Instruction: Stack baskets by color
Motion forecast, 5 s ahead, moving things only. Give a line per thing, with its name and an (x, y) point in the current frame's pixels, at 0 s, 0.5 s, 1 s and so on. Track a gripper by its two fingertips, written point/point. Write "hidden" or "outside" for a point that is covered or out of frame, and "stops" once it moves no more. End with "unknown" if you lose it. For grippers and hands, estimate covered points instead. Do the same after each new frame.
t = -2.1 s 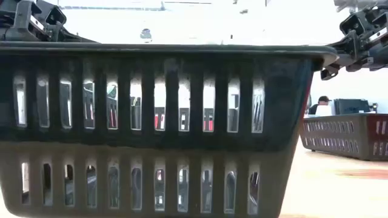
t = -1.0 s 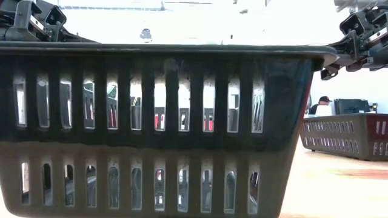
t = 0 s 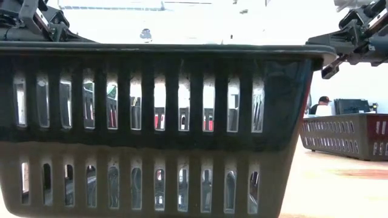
left gripper: (102, 44)/(99, 50) outside outside outside outside outside (93, 1)/(91, 0) outside outside outside (106, 1)/(104, 0)

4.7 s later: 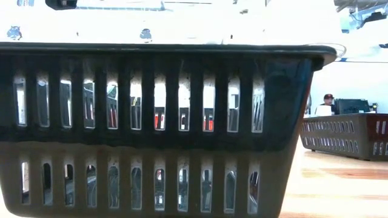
large red basket: hidden hidden hidden (333, 16) hidden hidden (273, 119) hidden hidden hidden hidden
right gripper: outside outside outside outside (262, 51)/(266, 52) (263, 76)/(268, 77) (264, 100)/(269, 101) (256, 98)/(277, 100) (227, 87)/(253, 94) (222, 91)/(247, 98) (222, 95)/(246, 102)

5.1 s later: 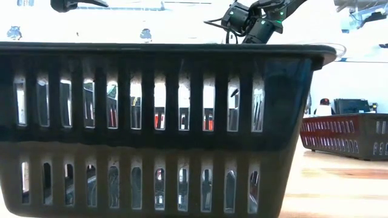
right gripper: (222, 95)/(246, 102) (224, 98)/(246, 104) (225, 102)/(247, 108) (222, 111)/(247, 117) (222, 111)/(247, 117) (222, 111)/(247, 116) (221, 111)/(246, 116) (220, 112)/(244, 117) (218, 114)/(241, 119) (215, 117)/(235, 122) (215, 124)/(225, 126)

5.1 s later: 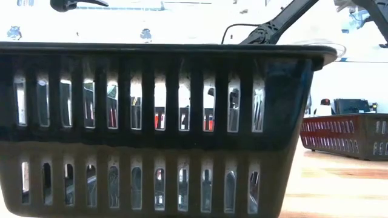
small orange-red basket: (210, 126) (210, 124) hidden (242, 21) (247, 31) hidden (250, 82) (250, 86) (250, 88) (250, 92) (249, 95)
right gripper: (215, 125)/(223, 127) (215, 122)/(219, 124) (204, 82)/(209, 84) (253, 28)/(257, 30) (269, 31)/(273, 34) (270, 58)/(274, 60) (269, 77)/(273, 79) (271, 81)/(276, 83) (273, 83)/(277, 85) (273, 86)/(277, 89) (273, 90)/(277, 93)

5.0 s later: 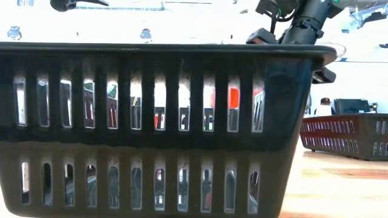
small red basket: (137, 124) (137, 124) (137, 124) (137, 124) (137, 124) (137, 124) (141, 124) (140, 114) (168, 48) (241, 33) (245, 57)
right gripper: (273, 90)/(277, 93) (272, 91)/(278, 93) (271, 94)/(297, 102) (207, 14)/(214, 29) (170, 56)/(183, 70) (159, 91)/(182, 102) (163, 110)/(177, 115) (165, 106)/(170, 109) (189, 42)/(194, 45) (257, 17)/(262, 19) (264, 46)/(269, 48)

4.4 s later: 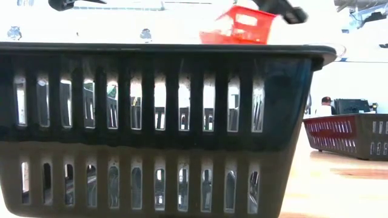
small red basket: (240, 28) (244, 53) (249, 77) (252, 97) (252, 101) (252, 105) (252, 105) (252, 105) (250, 104) (247, 102) (246, 102)
right gripper: (256, 11)/(261, 13) (263, 40)/(268, 42) (270, 69)/(275, 71) (275, 92)/(281, 95) (273, 96)/(288, 101) (262, 86)/(285, 95) (244, 66)/(264, 78) (241, 73)/(262, 84) (243, 77)/(263, 84) (244, 61)/(259, 67) (246, 64)/(259, 68)

